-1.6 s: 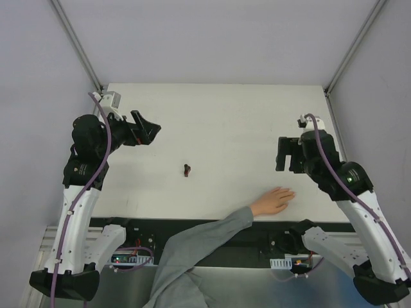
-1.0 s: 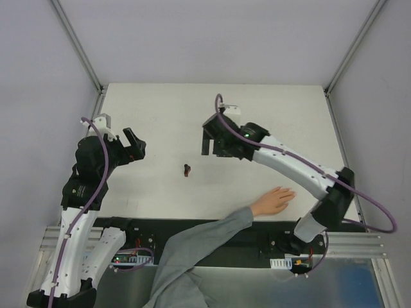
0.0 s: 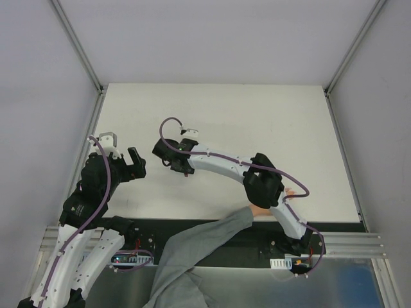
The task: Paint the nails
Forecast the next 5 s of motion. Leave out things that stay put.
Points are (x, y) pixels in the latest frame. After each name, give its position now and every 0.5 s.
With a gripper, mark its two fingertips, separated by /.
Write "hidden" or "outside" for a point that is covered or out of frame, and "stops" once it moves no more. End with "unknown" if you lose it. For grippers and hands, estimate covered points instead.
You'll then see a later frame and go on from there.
red nail polish bottle: (187, 172) (188, 172) (197, 169) (239, 159) (233, 161) (216, 162) (214, 157) (213, 154) (210, 145) (207, 135) (207, 136)
black brush cap: hidden hidden hidden hidden (237, 154) (222, 154) (220, 150) (218, 147) (215, 138) (211, 128) (210, 129)
robot's left gripper: (119, 161)/(144, 159) (120, 161)/(145, 160) (121, 162)/(146, 160) (152, 157)/(172, 160) (204, 136)/(205, 147) (215, 147)/(210, 160) (218, 154)/(213, 164) (218, 154)/(214, 162) (217, 148)/(217, 150) (209, 134)/(210, 136) (208, 133)/(209, 135)
robot's right gripper: (181, 166)/(190, 168) (183, 164)/(190, 165) (192, 164)/(195, 164) (240, 151)/(243, 150) (232, 153)/(233, 151) (218, 153)/(219, 151) (216, 149)/(217, 147) (214, 146)/(215, 144) (215, 139)/(226, 132) (216, 123)/(231, 126) (205, 123)/(212, 125)

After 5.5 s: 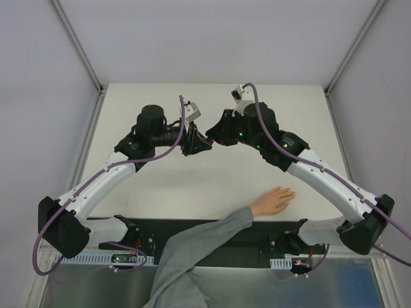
red nail polish bottle: (208, 141) (210, 152) (204, 138) (201, 132) (200, 132) (202, 137) (205, 152) (205, 147) (203, 140) (204, 148) (205, 157)
black brush cap: (211, 135) (213, 145) (207, 131) (204, 125) (203, 124) (203, 130) (205, 145) (206, 139) (204, 133) (204, 141) (205, 150)
robot's left gripper: (212, 143)/(213, 146) (213, 159)/(212, 161) (207, 136)/(209, 138) (203, 131)/(205, 134) (204, 132)/(205, 134) (205, 135)/(206, 137) (211, 154)/(210, 157) (209, 144)/(210, 146) (205, 137)/(206, 139) (208, 145)/(208, 148) (209, 159)/(209, 162)
robot's right gripper: (209, 132)/(211, 132) (208, 149)/(208, 148) (209, 135)/(224, 132) (204, 124)/(219, 125) (200, 123)/(213, 123) (199, 127)/(202, 127) (201, 147)/(201, 145) (202, 139)/(216, 134) (197, 128)/(209, 126) (200, 138)/(202, 137) (201, 152)/(202, 148)

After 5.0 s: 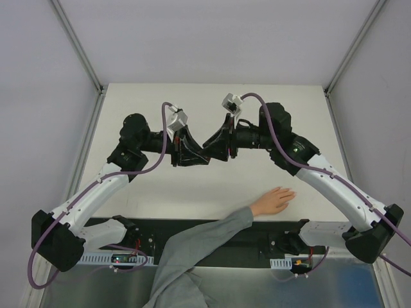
red nail polish bottle: (205, 158) (200, 136) (200, 136) (202, 144) (206, 157) (201, 140) (201, 145) (205, 161) (203, 158) (203, 144) (202, 143)
black brush cap: (205, 151) (201, 129) (200, 128) (202, 137) (205, 150) (201, 133) (201, 137) (203, 153) (202, 150) (203, 136) (202, 136)
robot's left gripper: (210, 157)/(209, 160) (204, 136)/(205, 139) (202, 135)/(204, 138) (209, 153)/(209, 156) (210, 154)/(210, 157) (204, 137)/(205, 140) (204, 137)/(205, 139) (209, 160)/(209, 163) (209, 161)/(208, 164) (206, 142)/(207, 145) (205, 140)/(206, 143)
robot's right gripper: (201, 151)/(203, 145) (203, 123)/(216, 121) (194, 127)/(207, 126) (201, 145)/(202, 144) (201, 148)/(209, 139) (204, 124)/(222, 122) (196, 128)/(207, 127) (198, 151)/(199, 150) (195, 154)/(202, 144) (210, 135)/(224, 133) (198, 132)/(210, 130)

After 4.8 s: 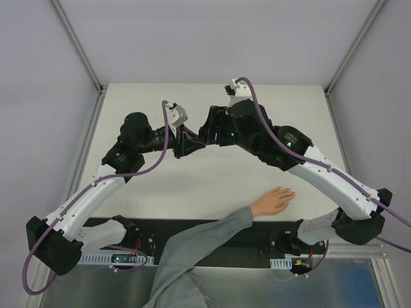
red nail polish bottle: (202, 140) (204, 152) (205, 160) (203, 145) (202, 141) (202, 141) (202, 141) (202, 141) (203, 166) (204, 170) (203, 148)
black brush cap: (202, 132) (203, 144) (204, 152) (202, 137) (201, 133) (201, 133) (201, 133) (200, 134) (201, 159) (202, 162) (202, 140)
robot's left gripper: (205, 140)/(206, 143) (206, 147)/(207, 150) (210, 164)/(209, 167) (206, 142)/(207, 145) (205, 140)/(206, 143) (205, 140)/(207, 143) (205, 140)/(207, 143) (205, 141)/(207, 144) (208, 163)/(207, 166) (209, 173)/(207, 176) (208, 146)/(209, 150)
robot's right gripper: (201, 130)/(216, 129) (199, 137)/(201, 137) (200, 156)/(200, 153) (208, 142)/(223, 137) (200, 129)/(217, 126) (200, 130)/(217, 127) (198, 131)/(214, 128) (198, 131)/(211, 129) (197, 154)/(198, 153) (198, 171)/(200, 157) (210, 142)/(226, 135)

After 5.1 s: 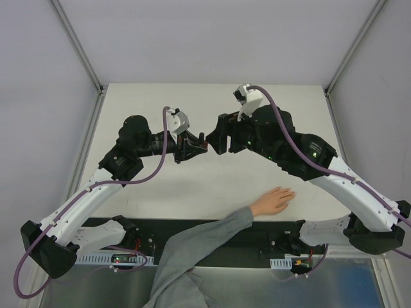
red nail polish bottle: (203, 144) (202, 144) (208, 164) (206, 162) (205, 149) (203, 147) (207, 166) (205, 163) (204, 150) (203, 156) (204, 177)
black brush cap: (202, 137) (200, 136) (205, 156) (204, 154) (204, 140) (202, 139) (205, 158) (203, 155) (203, 142) (204, 149) (206, 168)
robot's left gripper: (207, 144)/(208, 147) (206, 142)/(207, 145) (212, 165)/(212, 168) (212, 162)/(211, 165) (209, 148)/(209, 151) (207, 145)/(208, 148) (211, 167)/(210, 170) (210, 162)/(209, 166) (207, 149)/(208, 152) (207, 148)/(208, 151) (208, 177)/(206, 181)
robot's right gripper: (207, 137)/(224, 131) (196, 135)/(204, 132) (201, 156)/(202, 154) (199, 159)/(206, 146) (204, 138)/(219, 132) (196, 137)/(205, 134) (200, 157)/(201, 155) (199, 158)/(205, 146) (207, 135)/(224, 127) (200, 141)/(205, 138) (202, 169)/(202, 167)

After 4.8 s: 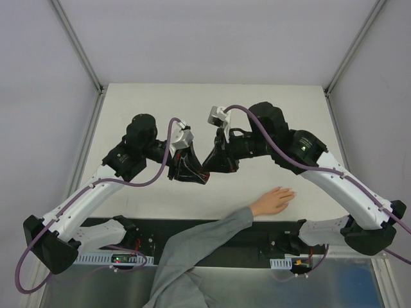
red nail polish bottle: (204, 176) (203, 178) (207, 155) (207, 153) (208, 154) (208, 155) stops
black brush cap: (206, 167) (206, 169) (209, 147) (209, 145) (210, 146) (210, 146) (210, 146) (211, 146) (212, 146) (213, 145) (215, 143)
robot's left gripper: (208, 176)/(207, 179) (208, 179)/(206, 182) (212, 154)/(212, 158) (212, 152)/(212, 156) (212, 153)/(212, 157) (212, 155)/(212, 159) stops
robot's right gripper: (203, 167)/(203, 165) (202, 174)/(207, 157) (206, 149)/(224, 142) (206, 146)/(215, 143) (206, 146)/(212, 144) (205, 146)/(210, 144) (206, 145)/(209, 144) (208, 145)/(211, 144) (208, 145)/(211, 143) (211, 143)/(213, 141) (211, 142)/(214, 140)

